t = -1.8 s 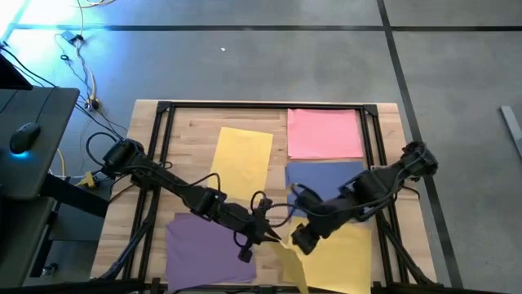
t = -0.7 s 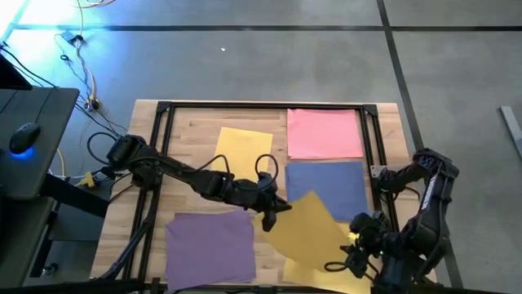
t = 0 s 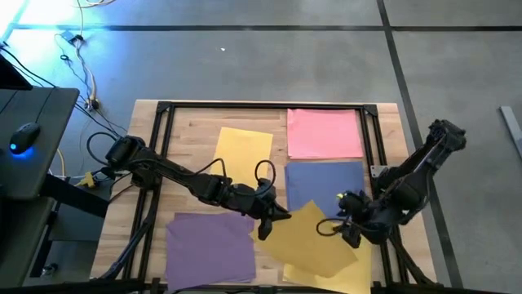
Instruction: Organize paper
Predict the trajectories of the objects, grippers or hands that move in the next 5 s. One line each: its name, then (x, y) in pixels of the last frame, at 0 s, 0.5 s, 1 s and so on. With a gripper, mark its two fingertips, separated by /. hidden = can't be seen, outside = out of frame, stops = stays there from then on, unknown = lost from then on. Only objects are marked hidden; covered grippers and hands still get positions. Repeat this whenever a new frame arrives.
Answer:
yellow paper sheet: (303, 239) (297, 243) (241, 229) (221, 224) (221, 224) (221, 224) (218, 222) (220, 215) (238, 208) (289, 235) (323, 255)
yellow paper sheet: (241, 164) (241, 164) (241, 164) (241, 164) (241, 164) (241, 164) (241, 164) (247, 167) (251, 169) stops
robot's left gripper: (291, 216)/(291, 216) (291, 210)/(291, 210) (277, 204)/(277, 204) (244, 210)/(244, 210) (221, 182)/(221, 182) (196, 194)/(196, 194) (191, 200)/(191, 200) (190, 198)/(190, 198) (192, 187)/(192, 187) (198, 177)/(198, 177) (203, 178)/(203, 178)
robot's right gripper: (334, 230)/(338, 217) (318, 238)/(319, 231) (320, 230)/(320, 230) (317, 194)/(317, 194) (287, 221)/(287, 221) (248, 204)/(250, 194) (246, 204)/(247, 192) (250, 200)/(250, 200) (262, 198)/(262, 198) (334, 241)/(334, 241) (370, 263)/(370, 263)

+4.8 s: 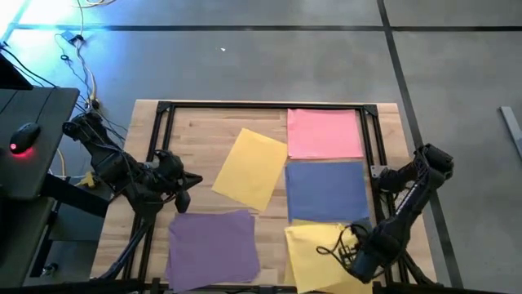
yellow paper sheet: (323, 256) (322, 255) (321, 254) (319, 253) (317, 248) (310, 245) (308, 244) (308, 244) (309, 244) stops
yellow paper stack: (329, 256) (323, 256) (317, 256) (312, 255) (309, 251) (307, 249) (307, 248) (307, 248) (308, 246) stops
robot's left gripper: (203, 179)/(203, 179) (205, 177)/(205, 177) (207, 179)/(207, 179) (207, 180)/(207, 180) (207, 182)/(207, 182) (239, 203)/(239, 203) (256, 238)/(256, 238) (259, 236)/(259, 236) (265, 240)/(265, 240) stops
robot's right gripper: (365, 255)/(365, 255) (373, 258)/(373, 258) (366, 260)/(366, 260) (360, 254)/(360, 254) (349, 254)/(356, 254) (352, 262)/(366, 258) (345, 242)/(353, 240) (329, 272)/(332, 267) (319, 272)/(324, 269) (337, 272)/(343, 270) (369, 276)/(376, 273)

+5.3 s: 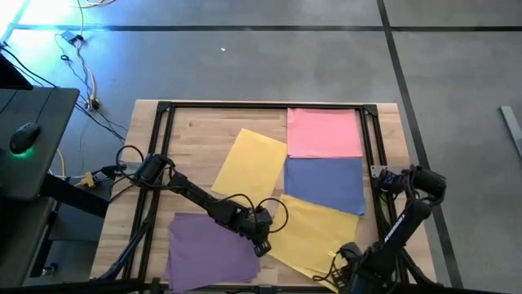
yellow paper sheet: (312, 240) (311, 240) (310, 239) (311, 240) (316, 247) (324, 252) (327, 252) (330, 249) (333, 247) (325, 250) (326, 253)
yellow paper stack: (311, 243) (310, 241) (310, 240) (311, 240) (316, 247) (324, 252) (327, 252) (330, 249) (333, 247) (325, 250) (326, 253)
robot's left gripper: (266, 236)/(266, 236) (267, 235)/(267, 235) (265, 234)/(265, 234) (264, 229)/(264, 229) (253, 211)/(253, 211) (250, 202)/(250, 202) (244, 202)/(244, 202) (245, 201)/(245, 201) (256, 191)/(260, 201) (253, 197)/(257, 206) (253, 199)/(256, 208)
robot's right gripper: (351, 276)/(358, 273) (339, 290)/(345, 286) (341, 285)/(346, 281) (335, 278)/(340, 274) (304, 244)/(304, 244) (327, 267)/(327, 267) (326, 257)/(326, 257) stops

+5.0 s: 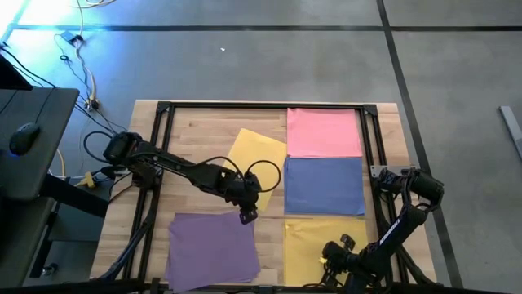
yellow paper sheet: (251, 169) (251, 169) (251, 169) (250, 164) (244, 170) (263, 191) (253, 204) (254, 210) (267, 221) (300, 239) (332, 257)
robot's left gripper: (253, 199)/(256, 208) (254, 200)/(256, 209) (264, 196)/(267, 208) (259, 193)/(262, 201) (252, 196)/(252, 196) (237, 200)/(237, 200) (235, 202)/(235, 202) (235, 201)/(235, 201) (221, 189)/(219, 197) (214, 185)/(213, 193) (221, 193)/(220, 201)
robot's right gripper: (325, 258)/(325, 258) (326, 257)/(327, 257) (322, 256)/(329, 248) (323, 266)/(331, 257) (313, 263)/(320, 253) (278, 215)/(283, 202) (261, 208)/(262, 194) (254, 208)/(254, 204) (275, 243)/(275, 243) (323, 250)/(323, 250) (334, 246)/(334, 246)

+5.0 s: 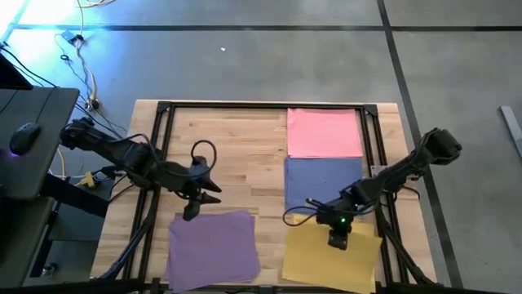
robot's left gripper: (221, 193)/(220, 201) (222, 193)/(222, 201) (222, 192)/(222, 200) (222, 191)/(223, 199) (220, 194)/(221, 202) (204, 195)/(207, 201) (183, 217)/(187, 222) (173, 228)/(178, 233) stops
robot's right gripper: (334, 246)/(334, 246) (334, 238)/(334, 238) (335, 238)/(335, 238) (337, 242)/(337, 242) (332, 234)/(332, 233) (335, 240)/(336, 230) (335, 240)/(338, 229) (345, 239)/(351, 230) (326, 246)/(332, 238) (322, 248)/(323, 247) (325, 240)/(325, 239)

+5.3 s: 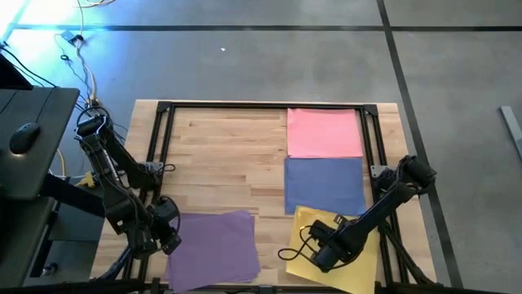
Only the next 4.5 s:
purple paper stack: (213, 249) (213, 249) (213, 249) (213, 248) (211, 247) (210, 246) (210, 246) (210, 245) (210, 243) (210, 228)
robot's left gripper: (173, 233)/(177, 238) (176, 238)/(179, 243) (183, 292)/(183, 292) (187, 290)/(187, 290) (182, 285)/(182, 285) (188, 284)/(188, 284) (190, 277)/(190, 277) (188, 279)/(188, 279) (193, 251)/(193, 251) (193, 235)/(193, 235)
robot's right gripper: (324, 241)/(324, 240) (276, 246)/(276, 246) (245, 203)/(245, 203) (245, 207)/(245, 207) (248, 215)/(248, 215) (250, 221)/(250, 221) (251, 222)/(251, 222) (246, 234)/(246, 234) (246, 238)/(246, 238) (245, 218)/(245, 218)

